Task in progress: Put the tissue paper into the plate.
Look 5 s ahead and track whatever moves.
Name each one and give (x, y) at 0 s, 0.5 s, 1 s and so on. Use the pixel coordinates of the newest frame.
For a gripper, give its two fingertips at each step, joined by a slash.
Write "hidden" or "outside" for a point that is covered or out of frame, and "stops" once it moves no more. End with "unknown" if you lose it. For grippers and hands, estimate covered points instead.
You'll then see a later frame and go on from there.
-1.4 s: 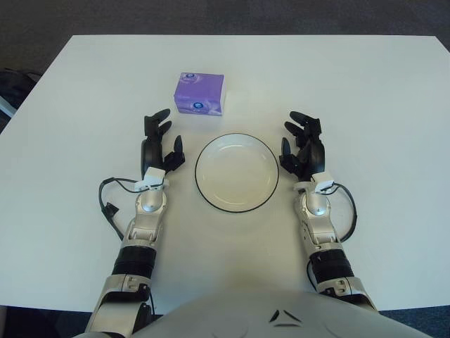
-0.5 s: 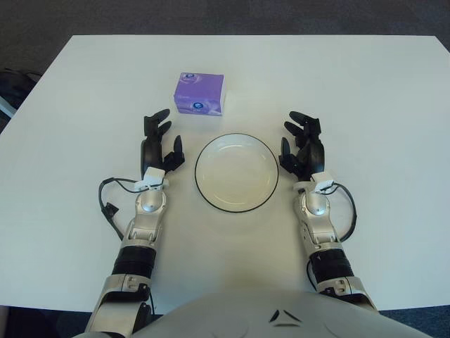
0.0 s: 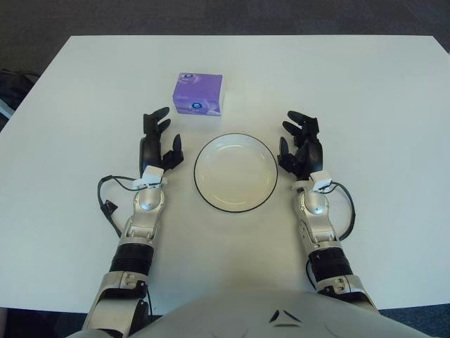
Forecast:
left gripper: (178, 134)/(168, 108) (168, 124)/(155, 94) (158, 113)/(142, 80) (148, 98)/(129, 60) (140, 76)/(119, 30) (143, 54)/(122, 8) (158, 33)/(138, 2) (179, 28)/(163, 0) (190, 30)/(182, 0) (201, 43)/(197, 1) (207, 59)/(205, 12)
right gripper: (282, 137)/(288, 112) (280, 134)/(287, 110) (279, 131)/(286, 107) (277, 129)/(284, 105) (276, 128)/(282, 104) (274, 127)/(280, 103) stops

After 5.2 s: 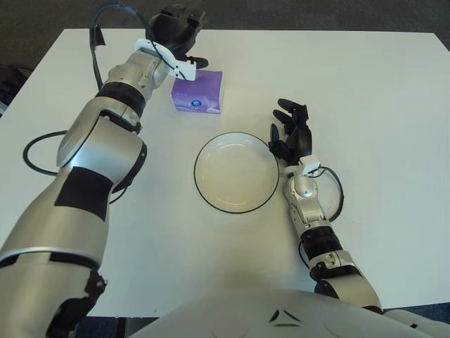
left gripper: (207, 63)/(206, 20) (208, 75)/(209, 34) (209, 86)/(211, 49) (209, 98)/(210, 66) (205, 104)/(208, 70) (200, 108)/(205, 72) (200, 111)/(205, 73) (200, 113)/(206, 74) (201, 113)/(204, 75) (202, 113)/(201, 75) (202, 113)/(198, 74)

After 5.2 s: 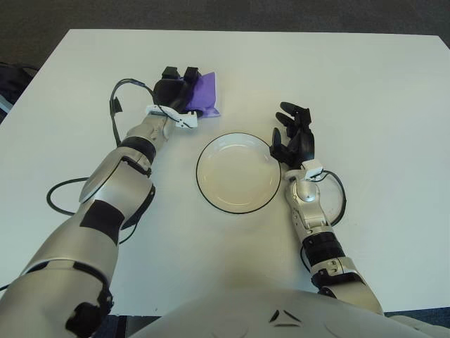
purple tissue pack: (193, 94) (191, 92) (194, 67) (202, 57) (214, 57) (225, 79) (231, 104) (238, 129) (236, 138) (234, 150) (233, 158)
left gripper: (202, 113)/(197, 73) (200, 113)/(194, 72) (202, 91)/(189, 44) (207, 84)/(196, 31) (215, 86)/(210, 30) (220, 105)/(226, 52) (221, 126)/(239, 80) (223, 147)/(252, 107) (220, 155)/(252, 119) (218, 165)/(252, 131) (217, 172)/(252, 140)

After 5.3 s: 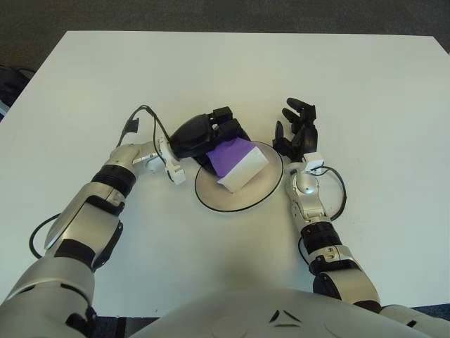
purple tissue pack: (233, 158) (238, 170) (238, 171) (238, 170) (237, 167) (235, 158) (233, 150) (232, 144) (232, 141) (234, 148) (235, 154)
white plate with dark rim: (239, 177) (246, 188) (246, 189) (246, 188) (245, 186) (243, 189) (241, 192) (239, 192) (237, 192) stops
left gripper: (216, 174)/(250, 141) (221, 187)/(258, 148) (220, 188)/(262, 147) (220, 188)/(261, 146) (220, 186)/(259, 143) (218, 177)/(256, 134) (216, 169)/(254, 126) (214, 165)/(252, 122) (212, 162)/(252, 121) (212, 167)/(257, 130) (211, 172)/(259, 140)
right gripper: (278, 121)/(288, 100) (278, 121)/(287, 99) (279, 120)/(287, 99) (279, 120)/(287, 99) (280, 120)/(287, 99) (279, 120)/(287, 99) (278, 119)/(287, 98) (276, 117)/(286, 98) (275, 115)/(286, 98) (273, 113)/(286, 96) (272, 111)/(286, 95)

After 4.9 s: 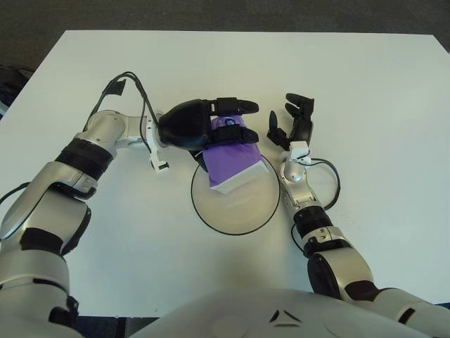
purple tissue pack: (234, 154) (237, 156) (237, 161) (237, 170) stops
left gripper: (210, 172)/(258, 139) (212, 174)/(262, 144) (210, 176)/(265, 149) (210, 174)/(272, 146) (211, 171)/(271, 139) (211, 167)/(270, 132) (211, 164)/(266, 124) (210, 158)/(255, 110) (211, 156)/(251, 104) (212, 149)/(242, 89) (199, 119)/(204, 44)

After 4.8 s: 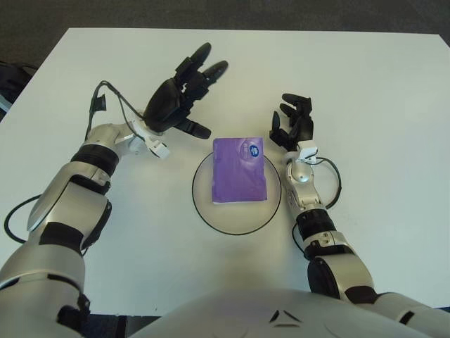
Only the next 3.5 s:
left gripper: (210, 135)/(227, 63) (184, 95)/(169, 14) (161, 83)/(136, 24) (152, 86)/(127, 43) (154, 99)/(134, 63) (158, 111)/(144, 74) (160, 122)/(151, 84) (158, 130)/(151, 96)

